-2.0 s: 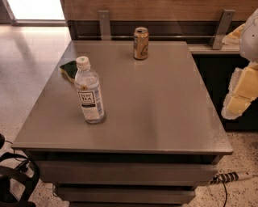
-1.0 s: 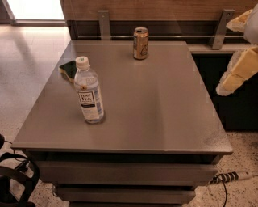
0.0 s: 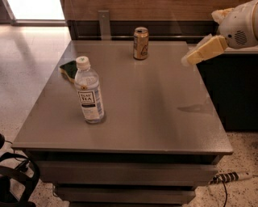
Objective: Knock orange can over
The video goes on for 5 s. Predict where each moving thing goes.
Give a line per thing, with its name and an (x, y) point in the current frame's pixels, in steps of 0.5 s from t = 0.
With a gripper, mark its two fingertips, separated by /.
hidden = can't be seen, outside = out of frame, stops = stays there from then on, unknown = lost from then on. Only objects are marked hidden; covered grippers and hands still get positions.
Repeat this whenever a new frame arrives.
robot gripper: (184, 62)/(213, 15) (181, 60)/(209, 14) (175, 54)/(202, 11) (158, 43)/(186, 6) (144, 37)/(173, 6) (138, 37)/(166, 10) (136, 37)/(163, 13) (133, 39)/(160, 16) (131, 42)/(156, 21) (129, 46)/(153, 27) (130, 46)/(147, 33)

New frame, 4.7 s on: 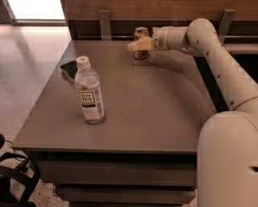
orange can: (141, 43) (141, 43) (140, 43) (142, 43) (149, 41) (153, 40) (157, 39) (159, 40) (157, 44) (155, 49) (154, 51)
robot gripper: (129, 48)/(152, 30) (131, 45)/(144, 35) (131, 44)/(139, 38) (133, 43)/(140, 38) (139, 41)/(146, 36) (143, 41)/(149, 36) (147, 42)/(152, 36) (148, 43)/(153, 37) (147, 49)/(151, 42) (145, 54)/(149, 47) (144, 56)/(148, 49)

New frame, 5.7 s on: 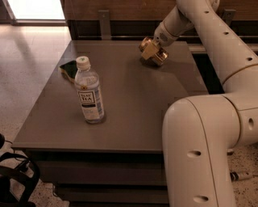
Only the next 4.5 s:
orange can: (154, 51) (147, 54) (142, 56) stops
robot gripper: (143, 57)/(148, 49) (136, 60)/(142, 52) (132, 62)/(138, 54) (132, 62)/(138, 54) (132, 62)/(137, 54) (130, 64)/(139, 51) (129, 66)/(141, 47) (135, 64)/(151, 39) (155, 50)/(174, 22) (168, 41)/(189, 10)

